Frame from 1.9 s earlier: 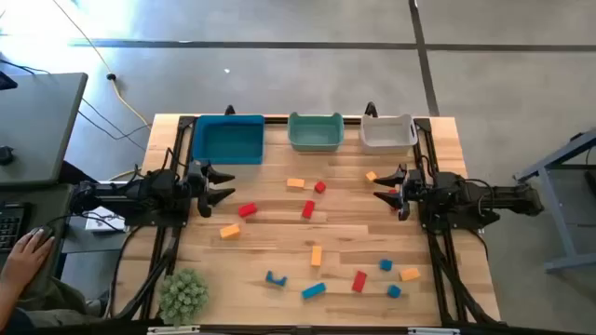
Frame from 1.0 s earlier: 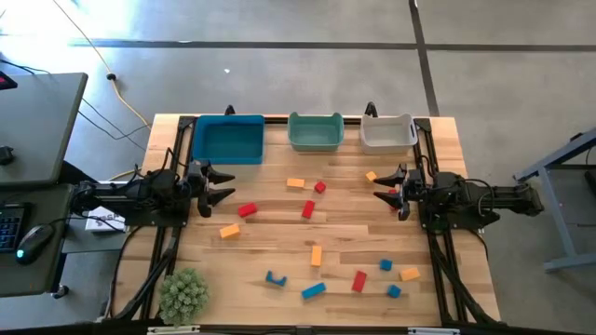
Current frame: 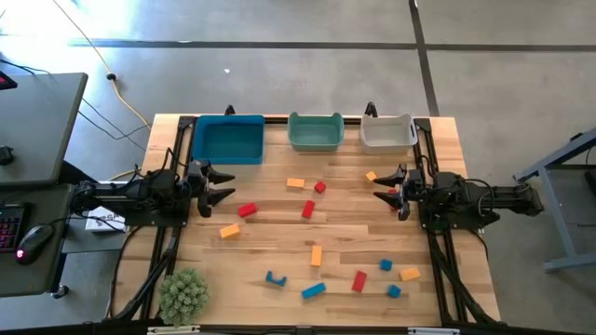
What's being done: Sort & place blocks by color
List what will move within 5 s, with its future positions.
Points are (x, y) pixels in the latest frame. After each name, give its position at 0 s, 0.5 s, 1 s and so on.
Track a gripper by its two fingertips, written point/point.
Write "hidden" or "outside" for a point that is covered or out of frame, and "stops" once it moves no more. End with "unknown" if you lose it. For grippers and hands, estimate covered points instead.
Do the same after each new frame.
robot's left gripper: (236, 179)/(236, 190) (236, 179)/(236, 190) (236, 178)/(236, 190) (236, 179)/(236, 190) (229, 165)/(230, 175) (233, 159)/(238, 170) (243, 171)/(248, 181) (244, 185)/(250, 195) (243, 195)/(250, 206) (244, 201)/(249, 212) (243, 202)/(248, 213)

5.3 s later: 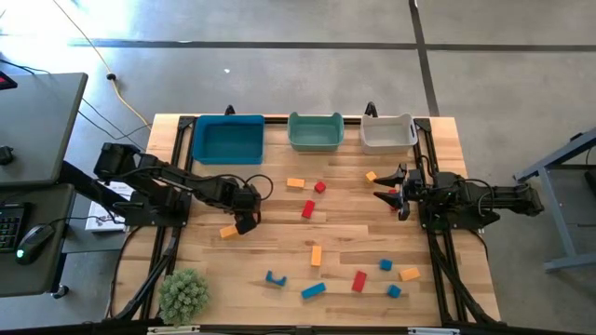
red rectangular block: hidden hidden (275, 175) (266, 140) hidden hidden (241, 139) (244, 141) stops
robot's left gripper: (245, 206)/(248, 212) (254, 207)/(255, 213) (272, 180)/(274, 186) (262, 140)/(265, 145) (240, 123)/(245, 126) (240, 132)/(244, 134) (239, 135)/(245, 138) (239, 135)/(246, 139) (250, 127)/(257, 131) (250, 121)/(256, 126) (252, 122)/(258, 127)
robot's right gripper: (373, 193)/(373, 181) (373, 193)/(373, 181) (373, 193)/(373, 181) (373, 193)/(373, 182) (373, 192)/(373, 181) (373, 192)/(373, 181) (376, 176)/(377, 168) (385, 161)/(385, 156) (394, 148)/(399, 144) (387, 161)/(396, 160) (375, 175)/(386, 174)

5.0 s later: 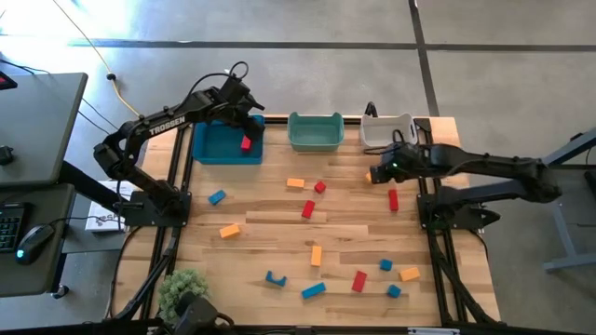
orange cube: (371, 177) hidden hidden hidden hidden hidden hidden hidden hidden (383, 139) (383, 139)
robot's left gripper: (252, 122)/(258, 127) (252, 123)/(258, 128) (252, 123)/(258, 128) (252, 123)/(258, 128) (252, 123)/(258, 128) (252, 123)/(258, 128) (252, 123)/(258, 128) (252, 123)/(258, 128) (252, 123)/(258, 128) (251, 123)/(258, 129) (252, 133)/(260, 141)
robot's right gripper: (375, 175)/(386, 174) (367, 175)/(380, 171) (363, 178)/(376, 172) (364, 181)/(373, 177) (361, 174)/(366, 171) (347, 133)/(352, 130) (375, 120)/(380, 118) (384, 134)/(390, 134) (381, 138)/(390, 138) (378, 136)/(387, 135) (372, 117)/(381, 115)

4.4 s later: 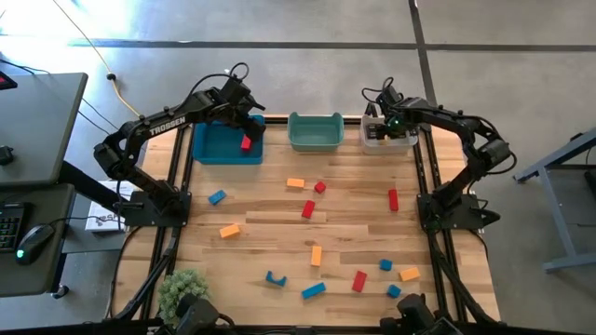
robot's left gripper: (251, 123)/(258, 128) (250, 130)/(258, 137) (266, 154)/(270, 165) (273, 195)/(274, 209) (271, 228)/(269, 243) (275, 252)/(272, 268) (280, 264)/(277, 280) (278, 272)/(274, 286) (278, 275)/(277, 281) (282, 276)/(281, 276) (291, 256)/(291, 256)
robot's right gripper: (378, 138)/(387, 137) (374, 121)/(383, 119) (364, 111)/(373, 109) (353, 120)/(362, 117) (346, 129)/(355, 126) stops

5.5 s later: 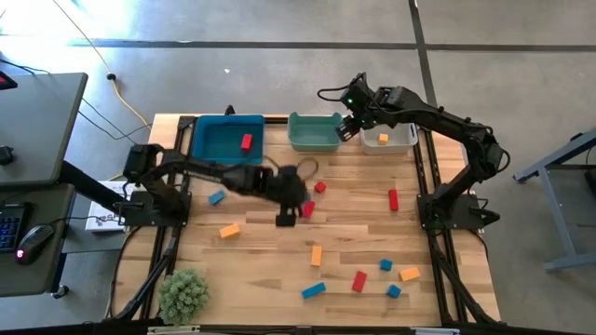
blue arch block: (302, 197) (301, 148) (301, 125) (304, 113) (307, 121) (307, 129) (311, 131) stops
robot's left gripper: (303, 200)/(303, 200) (303, 153)/(303, 153) (306, 123)/(306, 123) (305, 117)/(305, 117) (311, 122)/(311, 123) (307, 131)/(307, 131) (306, 128)/(308, 133) (302, 118)/(305, 124) (301, 120)/(304, 127) (291, 127)/(294, 133) (287, 122)/(290, 127)
robot's right gripper: (348, 124)/(357, 119) (347, 122)/(356, 118) (348, 120)/(357, 117) (348, 120)/(358, 117) (348, 120)/(358, 117) (348, 120)/(357, 118) (342, 130)/(351, 127) (350, 153)/(363, 148) (341, 174)/(352, 167) (324, 180)/(332, 171) (319, 192)/(325, 181)

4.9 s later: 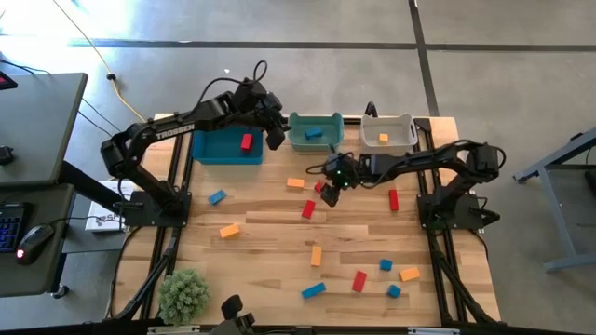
red cube: (319, 187) (319, 187) (319, 187) (319, 186) (315, 178) (307, 158) (302, 142) hidden hidden hidden hidden
robot's left gripper: (287, 122)/(290, 127) (287, 122)/(290, 127) (287, 122)/(290, 127) (287, 122)/(290, 127) (285, 119)/(288, 124) (277, 110)/(281, 114) (274, 110)/(280, 111) (281, 119)/(286, 120) (286, 127)/(291, 128) stops
robot's right gripper: (319, 190)/(325, 180) (316, 194)/(322, 183) (316, 192)/(322, 182) (316, 190)/(319, 185) (312, 183)/(315, 178) (302, 158)/(305, 152) (296, 140)/(298, 134) (293, 130)/(295, 123) (293, 131)/(294, 124) (288, 135)/(289, 127) (287, 132)/(289, 125)

